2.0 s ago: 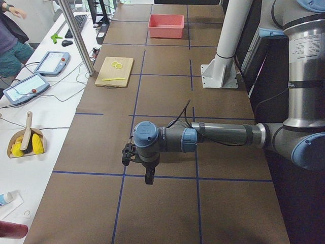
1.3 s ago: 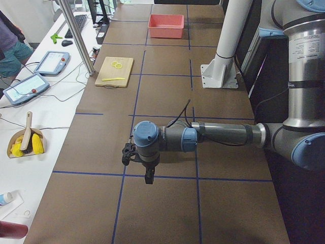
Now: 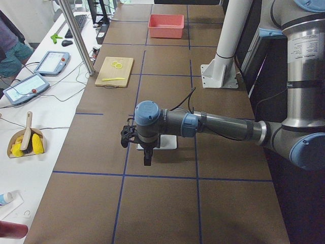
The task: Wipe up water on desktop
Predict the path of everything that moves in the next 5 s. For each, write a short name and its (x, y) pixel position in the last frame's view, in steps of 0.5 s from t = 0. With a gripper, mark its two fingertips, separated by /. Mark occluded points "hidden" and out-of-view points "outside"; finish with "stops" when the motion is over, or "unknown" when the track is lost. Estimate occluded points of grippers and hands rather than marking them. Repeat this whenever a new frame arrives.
robot's left gripper: (148, 161)/(150, 143) (148, 148)/(150, 132) (149, 141)/(150, 125) (151, 139)/(152, 124) (152, 140)/(153, 126) (154, 137)/(154, 130) (156, 133)/(156, 130) (156, 133)/(156, 130) (156, 134)/(156, 130) stops

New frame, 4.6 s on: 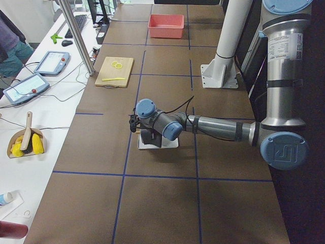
dark gray cloth: (151, 137) (151, 137) (150, 137) (150, 137) (150, 137) (150, 137) (150, 138) (148, 128) (145, 112) (142, 96) (145, 83)
robot's left gripper: (156, 135)/(156, 130) (155, 136)/(154, 130) (153, 136)/(153, 131) (153, 136)/(153, 130) (153, 135)/(153, 130) (153, 134)/(153, 132) (153, 132)/(153, 132) (150, 130)/(150, 130) (149, 118)/(149, 117) (143, 88)/(143, 88) (144, 67)/(144, 66)

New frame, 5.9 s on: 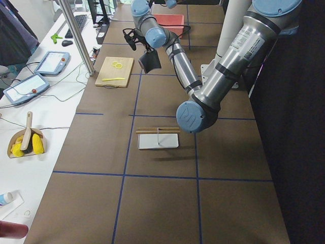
dark gray cloth: (150, 61) (148, 60) (148, 58) (150, 55) (153, 52) (154, 51) (155, 50) (154, 50) (154, 50) (156, 49) (160, 44)
robot's left gripper: (149, 53)/(148, 53) (147, 50)/(147, 50) (143, 45)/(143, 45) (146, 42)/(145, 41) (151, 42)/(151, 42) (154, 41)/(154, 41) (155, 41)/(155, 41) (156, 42)/(156, 41) (156, 42)/(156, 41) (158, 44)/(153, 38) (157, 47)/(149, 37)
robot's right gripper: (145, 14)/(142, 13) (148, 23)/(143, 23) (155, 33)/(148, 32) (160, 40)/(153, 38) (162, 46)/(155, 43) (162, 47)/(154, 43) (162, 47)/(155, 43) (159, 47)/(156, 46) (159, 47)/(158, 47) (159, 47)/(158, 47) (160, 44)/(159, 44)

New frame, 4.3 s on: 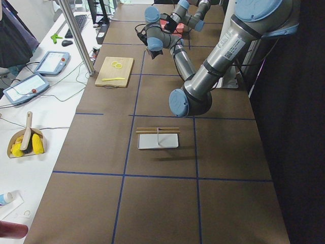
dark gray cloth: (154, 50) (159, 45) (162, 42) (162, 42) (162, 42) (162, 46) (163, 50) (169, 53) (174, 56) (170, 54) (165, 52)
robot's left gripper: (157, 43)/(154, 40) (159, 46)/(151, 36) (153, 52)/(144, 42) (149, 57)/(140, 45) (148, 71)/(141, 58) (142, 96)/(137, 80) (140, 107)/(137, 91) stops
robot's right gripper: (159, 47)/(158, 47) (159, 46)/(159, 46) (160, 40)/(160, 40) (161, 40)/(161, 39) (164, 39)/(164, 38) (163, 41)/(162, 41) (164, 48)/(164, 47) (171, 53)/(170, 53) (177, 56)/(176, 56) (180, 57)/(180, 57) (170, 53)/(169, 53)

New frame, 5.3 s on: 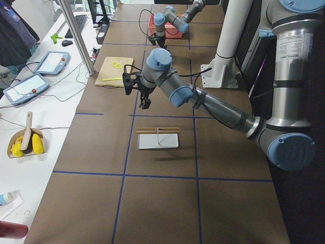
dark gray cloth: (161, 51) (157, 51) (163, 53) (171, 55) (169, 49) (160, 32) (154, 15) (157, 11) (162, 18) (166, 25) (169, 28)
robot's left gripper: (141, 106)/(138, 90) (142, 108)/(139, 91) (142, 108)/(139, 92) (142, 109)/(139, 92) (144, 111)/(140, 94) (144, 111)/(140, 95) (143, 134)/(143, 117) (147, 158)/(148, 140) (151, 169)/(153, 150) (152, 172)/(154, 153) (153, 174)/(154, 155)
robot's right gripper: (163, 51)/(163, 50) (160, 51)/(159, 51) (165, 55)/(165, 55) (173, 57)/(173, 57) (174, 51)/(173, 51) (162, 31)/(162, 31) (155, 11)/(155, 11) (161, 8)/(161, 7) (169, 10)/(169, 9) (170, 13)/(169, 10) (168, 12)/(167, 7)

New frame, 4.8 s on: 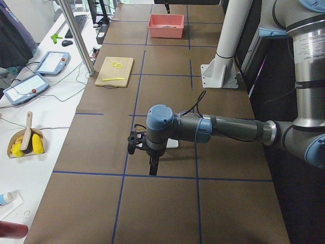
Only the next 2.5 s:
robot's left gripper: (152, 172)/(154, 154) (154, 180)/(156, 161) (157, 189)/(159, 170) (157, 188)/(158, 169) (151, 182)/(151, 162) (148, 180)/(149, 161)
robot's right gripper: (170, 13)/(168, 9) (166, 8)/(164, 3) (163, 2)/outside stops

